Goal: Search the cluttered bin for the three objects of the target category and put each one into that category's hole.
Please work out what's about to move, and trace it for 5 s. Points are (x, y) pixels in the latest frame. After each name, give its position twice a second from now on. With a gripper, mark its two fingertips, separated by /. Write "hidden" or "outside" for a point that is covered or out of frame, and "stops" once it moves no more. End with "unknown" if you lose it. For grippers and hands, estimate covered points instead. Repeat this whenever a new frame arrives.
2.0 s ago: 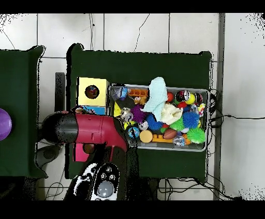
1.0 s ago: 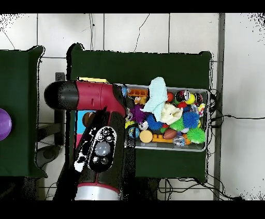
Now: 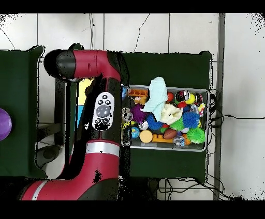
gripper: (92, 69)/(92, 69) (88, 67)/(88, 67) (82, 64)/(82, 64) (87, 65)/(87, 65) (97, 66)/(97, 66) (103, 70)/(103, 70) (106, 76)/(106, 76) (105, 79)/(105, 79) (95, 83)/(95, 83) (89, 85)/(89, 85) (95, 85)/(95, 85)

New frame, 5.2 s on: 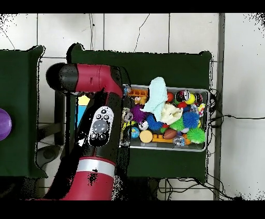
gripper: (97, 84)/(97, 84) (98, 83)/(98, 83) (93, 85)/(93, 85) (91, 91)/(91, 91) (96, 91)/(96, 91) (99, 91)/(99, 91) (99, 90)/(99, 90) (99, 89)/(99, 89) (98, 89)/(98, 89) (96, 87)/(96, 87) (96, 87)/(96, 87)

